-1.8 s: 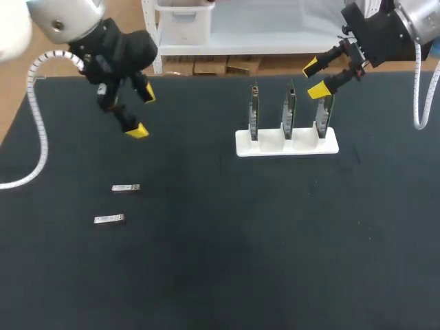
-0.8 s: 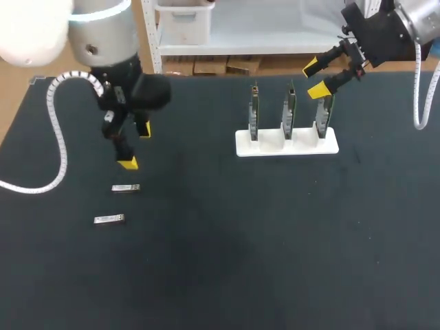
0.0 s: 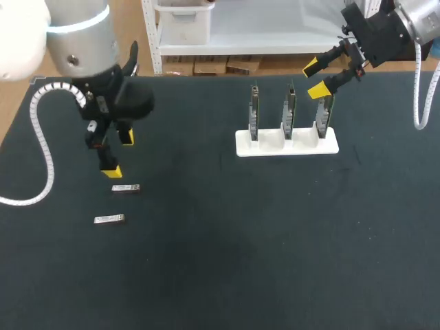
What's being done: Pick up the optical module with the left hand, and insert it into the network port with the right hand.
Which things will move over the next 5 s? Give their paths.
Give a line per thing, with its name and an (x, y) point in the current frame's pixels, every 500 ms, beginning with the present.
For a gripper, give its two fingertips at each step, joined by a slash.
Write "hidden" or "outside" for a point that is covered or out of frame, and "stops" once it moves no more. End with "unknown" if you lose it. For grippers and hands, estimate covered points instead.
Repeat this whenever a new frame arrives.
silver optical module: (126, 188) (126, 188) (126, 188) (126, 188) (126, 188) (126, 188) (126, 188) (126, 188) (126, 188) (129, 183) (132, 159)
robot's left gripper: (128, 144)/(117, 174) (118, 166)/(110, 199) (119, 170)/(113, 202) (116, 173)/(112, 204) (119, 172)/(115, 202) (121, 174)/(118, 203) (121, 176)/(116, 205) (120, 177)/(116, 205) (118, 189)/(117, 195) (120, 186)/(120, 190) (127, 152)/(126, 156)

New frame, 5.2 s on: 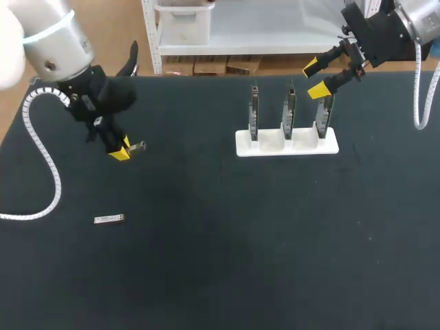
silver optical module: (133, 149) (151, 133) (194, 86) (204, 75) (217, 63) (240, 43) (257, 36) (271, 42) (275, 43) (283, 46) (288, 51)
robot's left gripper: (127, 153)/(125, 157) (144, 138)/(143, 142) (191, 82)/(190, 88) (202, 80)/(201, 85) (217, 66)/(216, 71) (241, 48)/(240, 54) (257, 35)/(257, 40) (271, 49)/(271, 54) (272, 50)/(273, 55) (283, 50)/(284, 55) (288, 60)/(289, 65)

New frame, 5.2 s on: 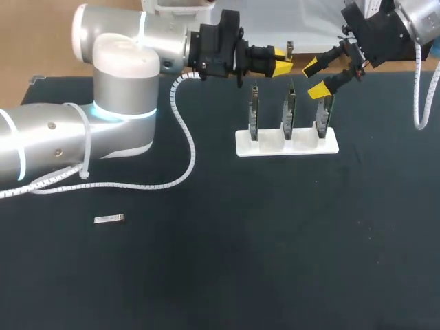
silver optical module: (289, 54) (293, 58) (294, 62) (295, 63) stops
robot's left gripper: (290, 61)/(290, 65) (294, 67)/(294, 71) (296, 70)/(297, 73) (294, 74)/(295, 78) (297, 73)/(297, 77) stops
robot's right gripper: (310, 94)/(305, 74) (310, 94)/(305, 74) (310, 94)/(305, 74) (310, 94)/(305, 74) (310, 94)/(305, 74) (310, 94)/(306, 74) (325, 72)/(321, 49) (316, 59)/(312, 37) (307, 63)/(302, 42) (300, 71)/(294, 49) (297, 66)/(293, 49)

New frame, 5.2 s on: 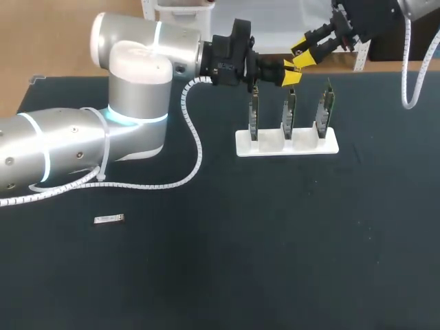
robot's left gripper: (298, 73)/(299, 76) (298, 71)/(299, 78) (296, 61)/(299, 87) (283, 64)/(288, 88) (282, 63)/(286, 89) (278, 70)/(283, 95) (280, 72)/(284, 96) (281, 75)/(285, 99) stops

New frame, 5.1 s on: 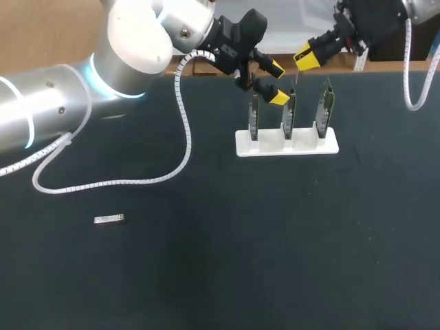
silver optical module: (298, 70) (296, 73) (294, 76) (293, 78) (293, 78) (293, 78) (292, 79) (292, 81) stops
robot's right gripper: (298, 65)/(297, 62) (296, 70)/(295, 66) (294, 72)/(292, 68) (293, 74)/(291, 70) (293, 75)/(292, 72) (292, 74)/(291, 71) (292, 75)/(291, 71) (291, 77)/(290, 73) (291, 79)/(290, 75) (292, 82)/(289, 72) (302, 81)/(295, 58)

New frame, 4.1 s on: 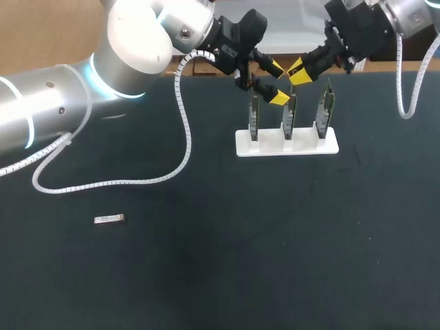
silver optical module: (292, 84) (292, 84) (292, 84) (292, 84) (292, 84) (292, 84) (292, 84) (292, 85) (292, 91) (292, 95) (291, 98)
robot's right gripper: (291, 80)/(290, 76) (293, 83)/(289, 70) (306, 79)/(298, 56) (309, 66)/(305, 50) (298, 58)/(298, 58) (292, 64)/(292, 63) (292, 67)/(292, 67) (290, 69)/(290, 69) (291, 76)/(291, 76) (291, 81)/(291, 81) (291, 84)/(291, 84)

